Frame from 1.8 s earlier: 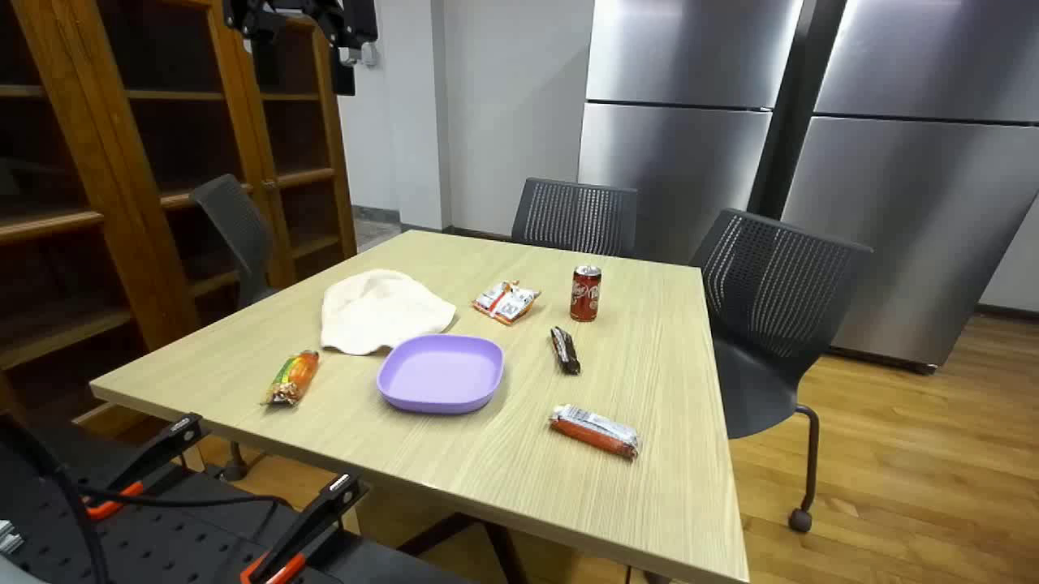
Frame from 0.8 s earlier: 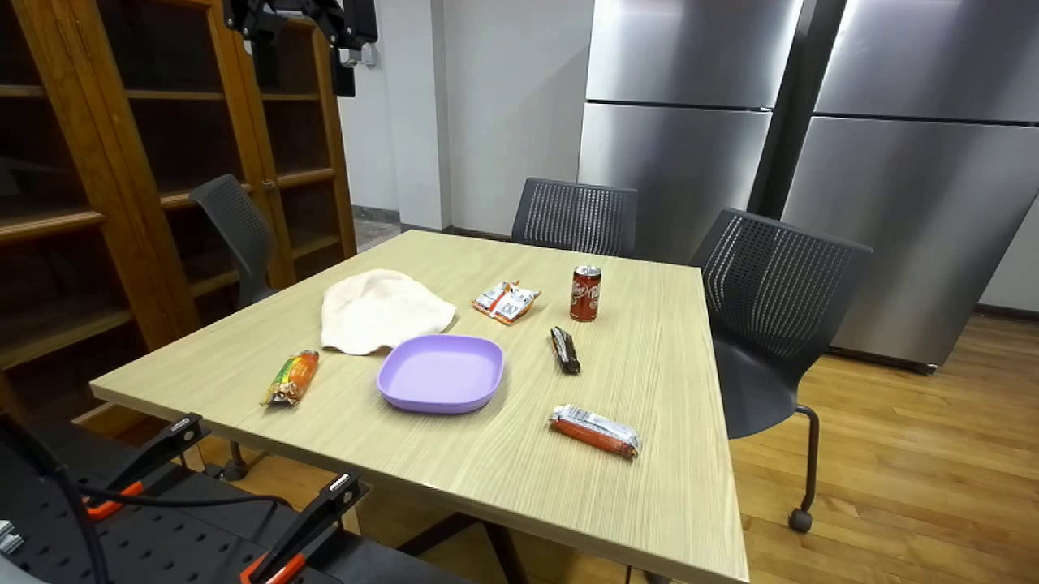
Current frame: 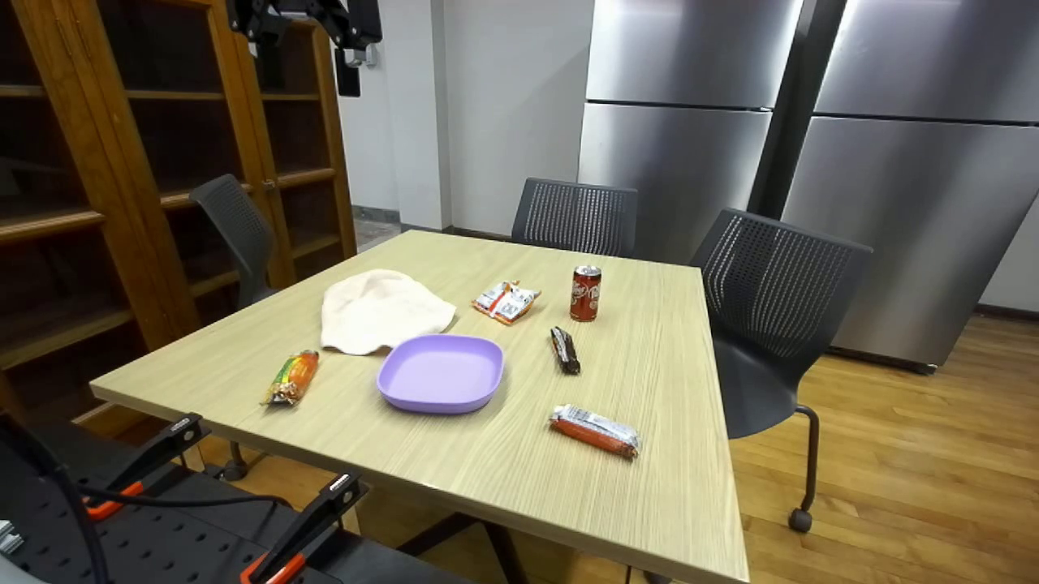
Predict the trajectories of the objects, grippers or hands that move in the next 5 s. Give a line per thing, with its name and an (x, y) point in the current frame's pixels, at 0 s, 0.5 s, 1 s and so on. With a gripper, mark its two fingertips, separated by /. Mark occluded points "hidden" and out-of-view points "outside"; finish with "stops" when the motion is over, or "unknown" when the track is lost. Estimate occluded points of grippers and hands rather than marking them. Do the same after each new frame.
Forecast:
gripper: (353, 94)/(280, 88) (397, 114)/(325, 112) (458, 159)/(388, 158) (496, 213)/(430, 210) (517, 243)/(454, 240) (515, 252)/(450, 251) (517, 265)/(453, 265) (530, 281)/(470, 281) (548, 296)/(492, 294) (563, 312)/(510, 310) (564, 313)/(512, 310)

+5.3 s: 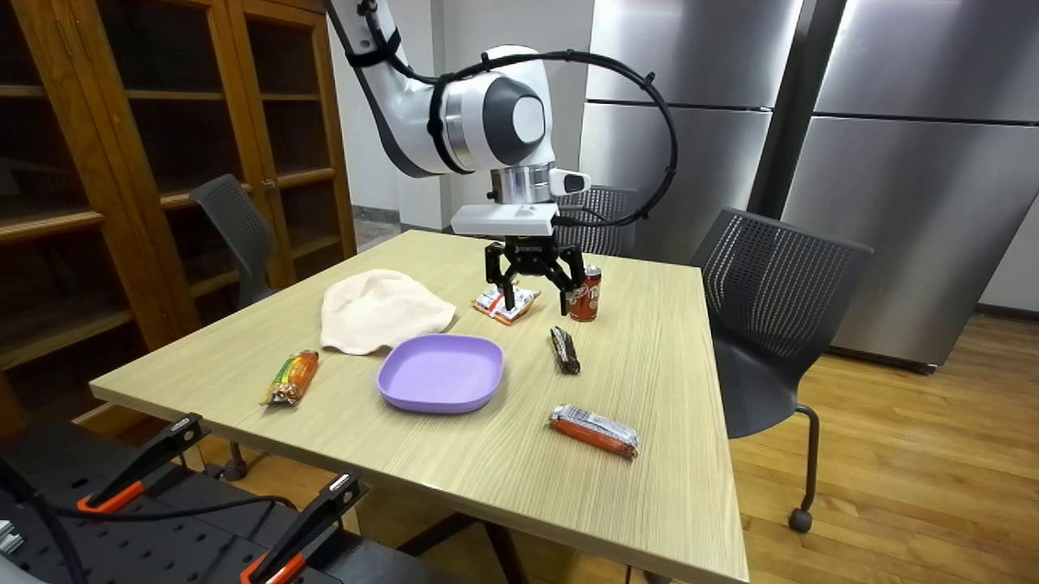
dark brown candy bar: (565, 349) (565, 349) (565, 349) (565, 349) (565, 349) (565, 348) (570, 347) (573, 338) (561, 321) (529, 318) (502, 325)
gripper: (565, 314)/(512, 311) (569, 323)/(518, 321) (578, 328)/(529, 328) (587, 335)/(538, 337) (590, 342)/(541, 343) (584, 346)/(552, 347) (575, 348)/(569, 348) (581, 343)/(575, 343) (569, 323)/(563, 323) (535, 320)/(529, 320) (505, 328)/(498, 328)

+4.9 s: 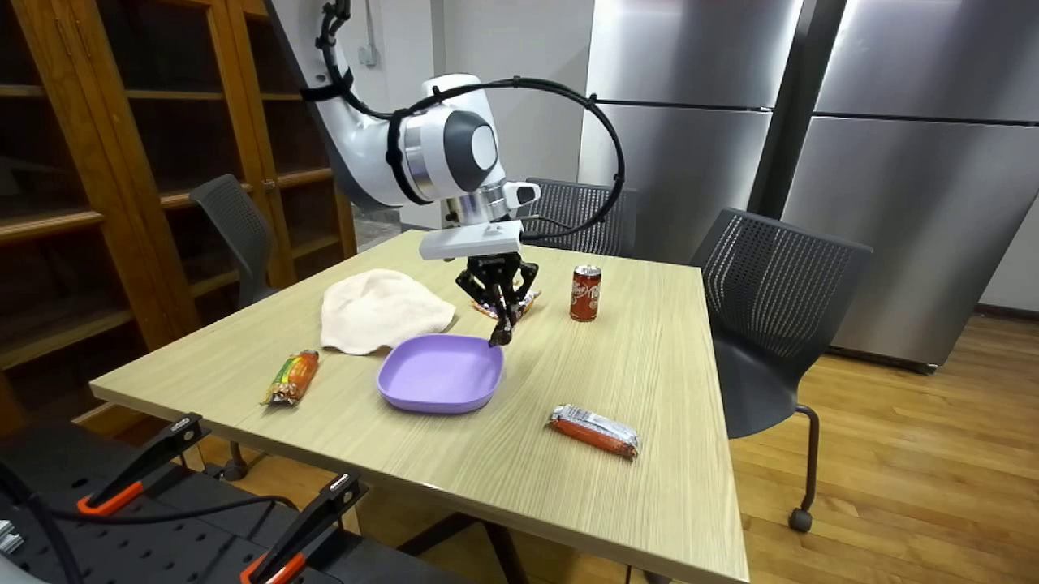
dark brown candy bar: (505, 321) (493, 334) (482, 347) (472, 359) (470, 371) stops
gripper: (512, 324)/(505, 325) (491, 339)/(484, 340) (479, 356)/(471, 357) (478, 358)/(468, 360) (498, 351)/(457, 357) (534, 345)/(479, 352) (568, 354)/(511, 358) (599, 377)/(540, 374) (615, 413)/(560, 397) (613, 428)/(566, 402) (599, 443)/(563, 409)

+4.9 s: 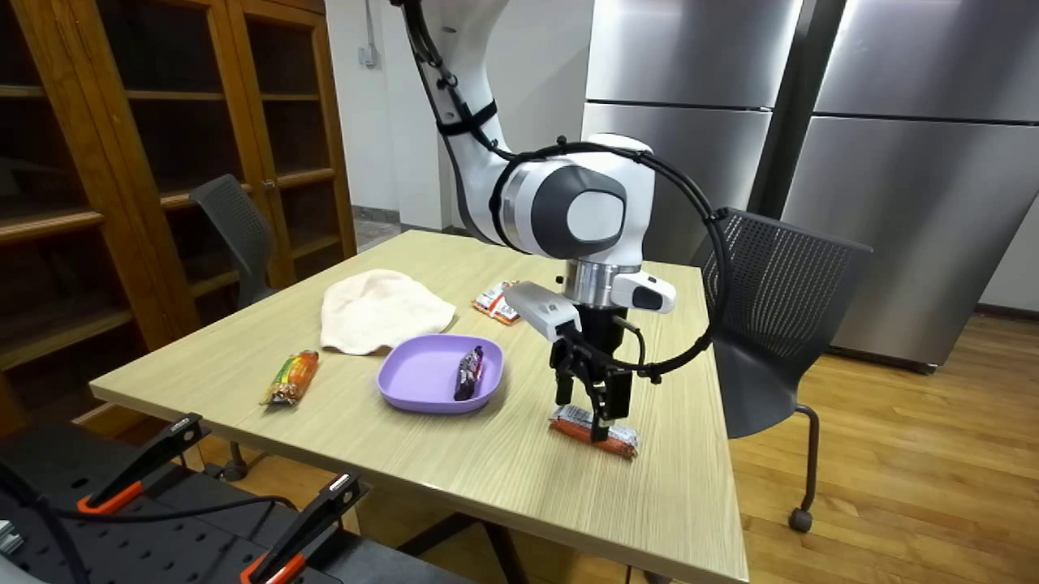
silver and red snack bar: (594, 432) (594, 432) (597, 430) (598, 415) (591, 385) (560, 348) (506, 333) (455, 332) (431, 345) (427, 356) (433, 361)
gripper: (599, 442)/(562, 408) (600, 445)/(571, 408) (599, 449)/(579, 418) (597, 440)/(585, 422) (593, 401)/(578, 387) (566, 363)/(547, 354) (517, 343)/(497, 337) (464, 340)/(441, 336) (442, 354)/(417, 352) (441, 365)/(415, 364) (447, 369)/(422, 368)

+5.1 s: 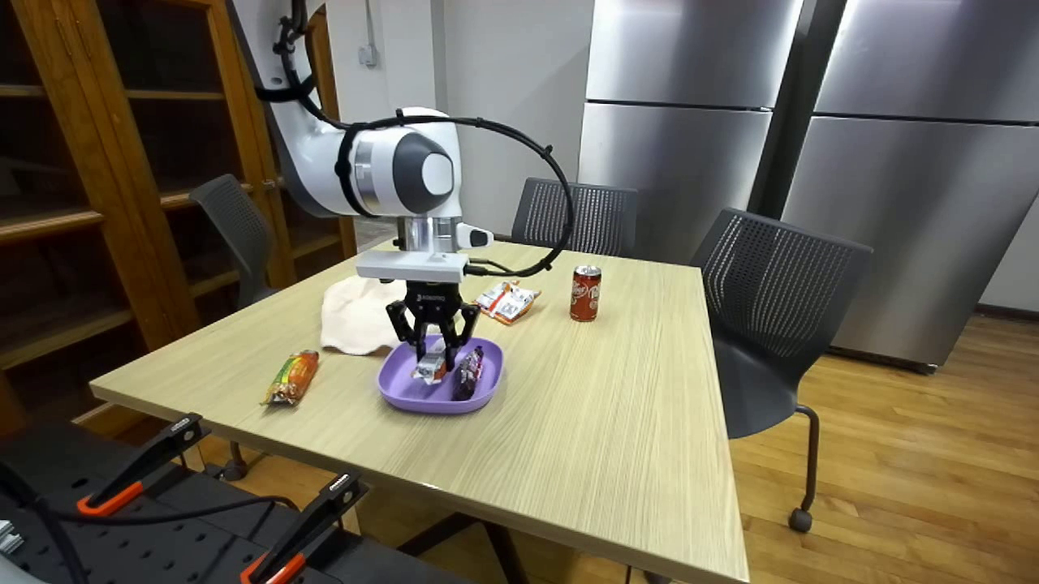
gripper: (448, 370)/(423, 368) (456, 372)/(426, 371) (471, 363)/(416, 361) (471, 342)/(416, 343) (449, 325)/(393, 330) (429, 321)/(372, 329) (406, 317)/(349, 326) (405, 318)/(348, 328) (384, 327)/(326, 337) (354, 341)/(293, 351) (331, 352)/(268, 363)

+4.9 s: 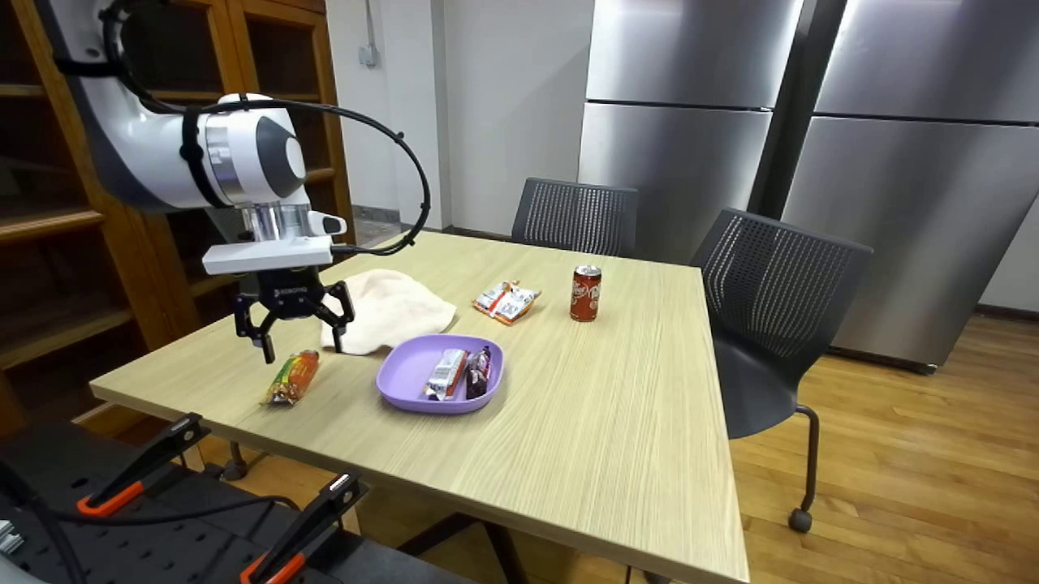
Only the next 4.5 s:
orange and green granola bar: (292, 378) (292, 378) (292, 378) (287, 377) (281, 375) (290, 365) (322, 353) (362, 349) (392, 349) (401, 353)
gripper: (336, 350)/(273, 361) (322, 359)/(258, 368) (315, 370)/(251, 377) (306, 378)/(253, 382) (293, 379)/(265, 382) (302, 366)/(274, 369) (335, 355)/(309, 357) (378, 350)/(352, 352) (409, 353)/(384, 353) (417, 356)/(392, 356)

